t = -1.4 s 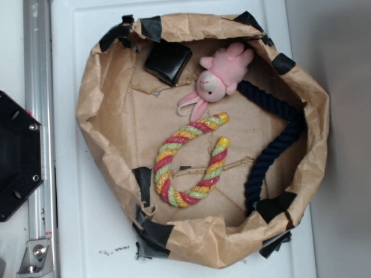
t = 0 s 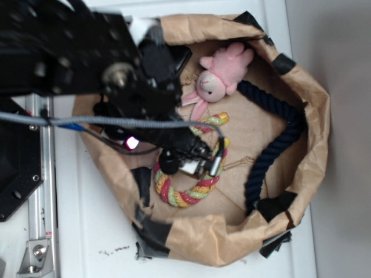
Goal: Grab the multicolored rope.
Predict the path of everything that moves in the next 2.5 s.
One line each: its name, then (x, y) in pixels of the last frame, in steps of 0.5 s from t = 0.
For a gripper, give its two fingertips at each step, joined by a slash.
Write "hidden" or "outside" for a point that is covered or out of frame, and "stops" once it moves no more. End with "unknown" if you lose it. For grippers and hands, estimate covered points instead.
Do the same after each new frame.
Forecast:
multicolored rope: (190, 161) (190, 161) (191, 161) (193, 163) (203, 163) (225, 162)
black robot gripper: (189, 160)/(158, 116) (185, 161)/(156, 122) (183, 160)/(159, 128) (183, 156)/(168, 136) (192, 152)/(182, 139) (216, 146)/(205, 132)

